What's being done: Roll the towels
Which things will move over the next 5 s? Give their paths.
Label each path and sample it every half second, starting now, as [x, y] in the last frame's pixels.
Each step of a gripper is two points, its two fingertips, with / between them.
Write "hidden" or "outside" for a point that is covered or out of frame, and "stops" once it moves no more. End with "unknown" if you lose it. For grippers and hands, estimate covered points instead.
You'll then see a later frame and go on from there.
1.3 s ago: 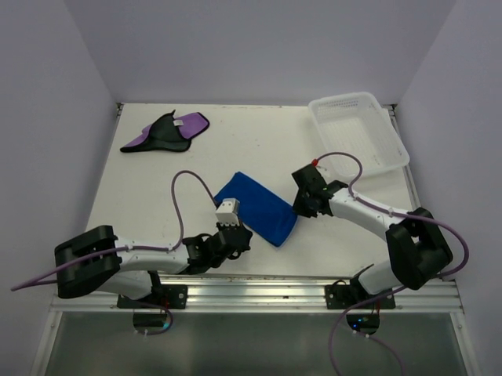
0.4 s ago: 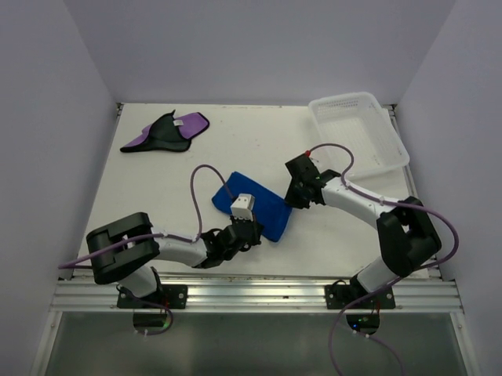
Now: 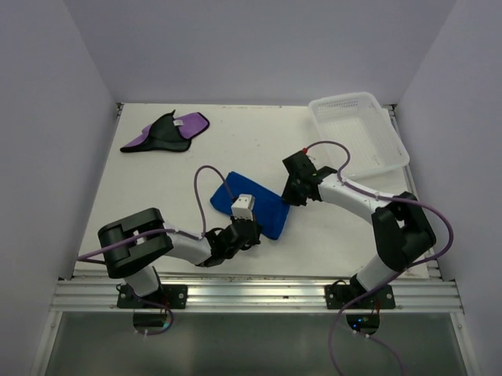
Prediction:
robot's left gripper: [261, 226]/[261, 226] [262, 226]/[262, 226] [259, 227]/[259, 227] [255, 215]/[255, 215] [275, 219]/[275, 219] [273, 220]/[273, 220] [270, 222]/[270, 222] stops
robot's right gripper: [284, 201]/[285, 201] [279, 195]/[280, 196] [275, 197]/[277, 197] [274, 196]/[276, 197] [274, 196]/[276, 196] [274, 196]/[276, 197] [272, 194]/[278, 196] [274, 185]/[288, 190] [282, 215]/[292, 220] [272, 208]/[283, 215] [268, 205]/[276, 212]

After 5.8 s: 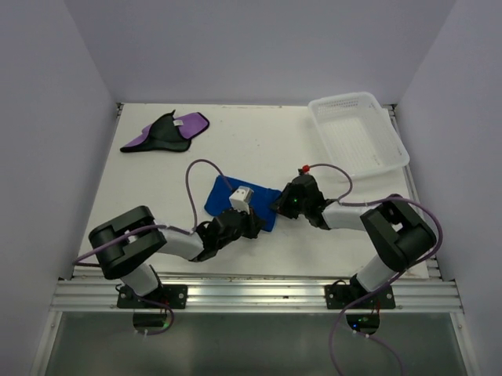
blue towel: [242, 203] [260, 204] [265, 207] [271, 209] [272, 209] [272, 209] [271, 209] [277, 207] [283, 207] [289, 208] [292, 208]
robot's left gripper: [265, 221]/[265, 221] [249, 215]/[249, 215] [248, 218]/[248, 218] [247, 216]/[247, 216] [244, 220]/[244, 220] [244, 220]/[244, 220] [243, 219]/[243, 219] [243, 221]/[243, 221] [250, 218]/[250, 218] [268, 209]/[268, 209] [272, 212]/[272, 212]
robot's right gripper: [270, 207]/[273, 208] [286, 206]/[290, 206] [296, 202]/[299, 201] [296, 204]/[299, 202] [291, 207]/[299, 203] [289, 208]/[299, 203] [283, 206]/[296, 201] [292, 203]/[310, 200] [307, 200]/[326, 205] [323, 216]/[334, 223] [322, 213]/[323, 214]

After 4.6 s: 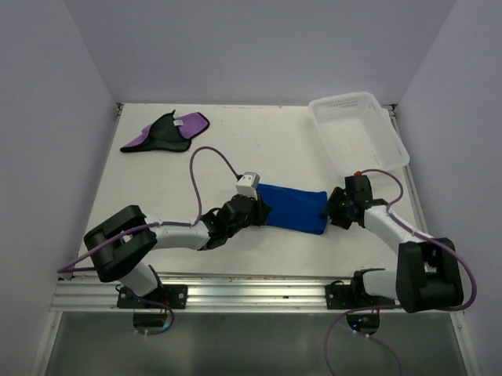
blue towel: [290, 208] [292, 208] [288, 208] [282, 207] [278, 206] [277, 206] [277, 206] [276, 205] [274, 206] stops
robot's left gripper: [271, 208]/[271, 208] [273, 213]/[273, 213] [290, 214]/[290, 214] [303, 218]/[303, 218] [304, 218]/[304, 218] [311, 217]/[311, 217] [312, 218]/[312, 218] [305, 220]/[305, 220] [298, 224]/[298, 224] [295, 227]/[295, 227] [294, 227]/[294, 227]
robot's right gripper: [320, 214]/[331, 221] [322, 213]/[323, 213] [315, 205]/[316, 205] [308, 208]/[309, 208] [301, 207]/[307, 208] [297, 206]/[305, 208] [297, 207]/[306, 208] [294, 205]/[306, 207] [307, 189]/[318, 193] [312, 213]/[320, 222] [307, 205]/[312, 214]

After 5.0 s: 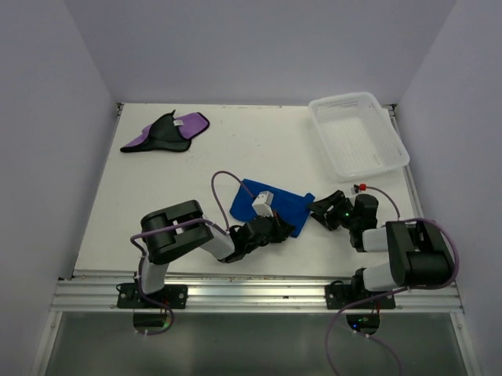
robot's left gripper: [294, 227]/[294, 227] [293, 228]/[293, 228] [292, 228]/[292, 228] [292, 228]/[292, 228] [288, 229]/[288, 229] [277, 231]/[277, 231] [273, 229]/[273, 229] [268, 230]/[268, 230] [272, 232]/[272, 232] [285, 229]/[285, 229] [305, 225]/[305, 225]
robot's right gripper: [306, 205]/[311, 213] [302, 203]/[306, 210] [296, 201]/[299, 207] [294, 205]/[295, 206] [292, 204]/[294, 205] [298, 201]/[301, 202] [297, 199]/[300, 199] [295, 202]/[298, 201] stops

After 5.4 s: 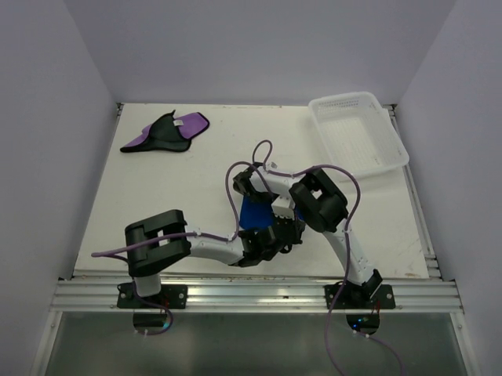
blue towel: [271, 213] [271, 213] [269, 212] [265, 212] [263, 213] [261, 214] [259, 213] [252, 218] [245, 222] stops
robot's left gripper: [304, 222]/[304, 222] [279, 234]/[279, 234] [283, 227]/[287, 228] [274, 230]/[295, 247] [282, 224]/[300, 240] [289, 227]/[289, 227] [281, 225]/[281, 225] [277, 229]/[277, 229] [273, 233]/[273, 233] [270, 237]/[270, 237] [269, 238]/[269, 238]
robot's right gripper: [300, 205]/[302, 204] [299, 206]/[301, 204] [296, 208]/[298, 207] [292, 210]/[295, 209] [289, 211]/[292, 210] [288, 211]/[291, 210] [287, 211]/[290, 210] [274, 211]/[286, 209] [269, 199]/[287, 202] [269, 206]/[282, 213] [267, 207]/[277, 213]

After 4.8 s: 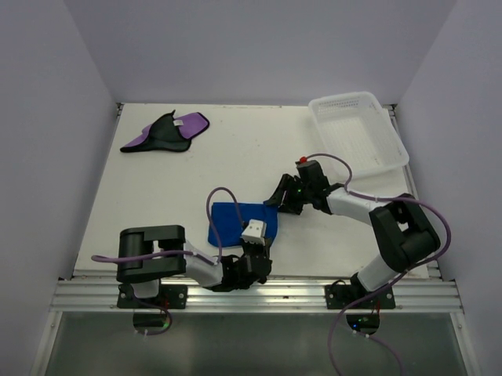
robot's left gripper: [270, 237]/[270, 237] [268, 239]/[268, 239] [262, 243]/[262, 243] [256, 245]/[256, 245] [255, 246]/[255, 246] [255, 248]/[255, 248] [255, 250]/[255, 250] [254, 251]/[254, 251] [255, 254]/[255, 254] stops
robot's right gripper: [267, 203]/[277, 209] [271, 212]/[272, 213] [277, 215]/[278, 215] [278, 218]/[279, 218] [275, 217]/[276, 217] [273, 217]/[275, 217] [271, 217]/[274, 217] [259, 210]/[273, 208] [272, 186]/[287, 190] [282, 218]/[295, 225] [272, 219]/[280, 227]

